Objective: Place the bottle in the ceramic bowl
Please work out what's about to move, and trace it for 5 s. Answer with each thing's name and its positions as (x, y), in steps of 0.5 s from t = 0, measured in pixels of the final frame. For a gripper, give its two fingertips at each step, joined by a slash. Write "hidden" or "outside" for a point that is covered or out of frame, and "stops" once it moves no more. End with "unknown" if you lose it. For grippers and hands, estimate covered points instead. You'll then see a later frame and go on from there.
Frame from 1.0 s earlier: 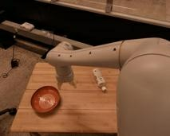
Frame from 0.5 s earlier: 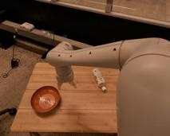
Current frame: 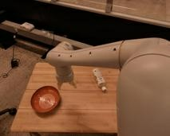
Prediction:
white plastic bottle: (100, 80) (100, 80) (100, 80) (100, 80) (100, 80) (100, 80) (100, 80) (100, 80) (100, 80) (99, 80) (95, 81)
robot's right gripper: (60, 91)/(76, 89) (60, 91)/(76, 89) (60, 91)/(76, 89) (60, 91)/(76, 89) (60, 91)/(76, 89) (68, 86)/(84, 85) (81, 80)/(95, 79) (89, 80)/(102, 78) (91, 80)/(103, 78) (92, 82)/(103, 81) (93, 82)/(98, 81)

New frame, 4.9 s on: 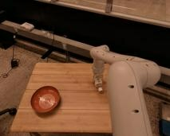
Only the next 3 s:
white plastic bottle: (98, 80) (82, 82) (67, 84) (51, 85) (46, 89) (44, 92) (46, 96)
robot's right gripper: (93, 82)/(100, 81) (88, 81)/(89, 81) (67, 83)/(68, 83) (52, 88)/(53, 87) (44, 94)/(51, 90) (37, 99)/(51, 90) (36, 100)/(50, 91)

